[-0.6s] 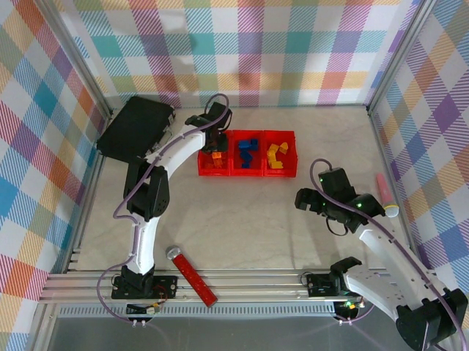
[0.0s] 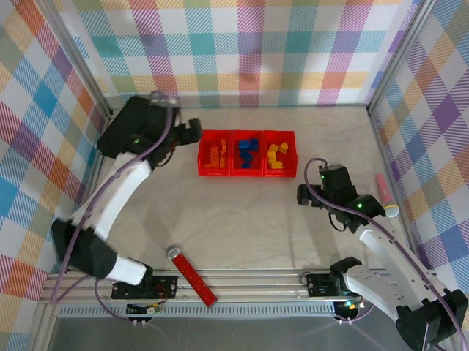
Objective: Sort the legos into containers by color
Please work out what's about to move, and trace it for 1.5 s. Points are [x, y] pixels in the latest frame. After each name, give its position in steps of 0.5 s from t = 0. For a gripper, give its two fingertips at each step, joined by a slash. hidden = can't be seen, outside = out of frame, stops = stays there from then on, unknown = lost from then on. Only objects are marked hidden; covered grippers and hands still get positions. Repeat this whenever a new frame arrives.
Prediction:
robot's left gripper: [167, 131]/[194, 126] [143, 176]/[170, 172] [143, 182]/[169, 178] [149, 171]/[173, 169]
robot's right gripper: [304, 191]/[333, 192] [308, 175]/[334, 173] [312, 172]/[336, 172] [313, 169]/[337, 170]

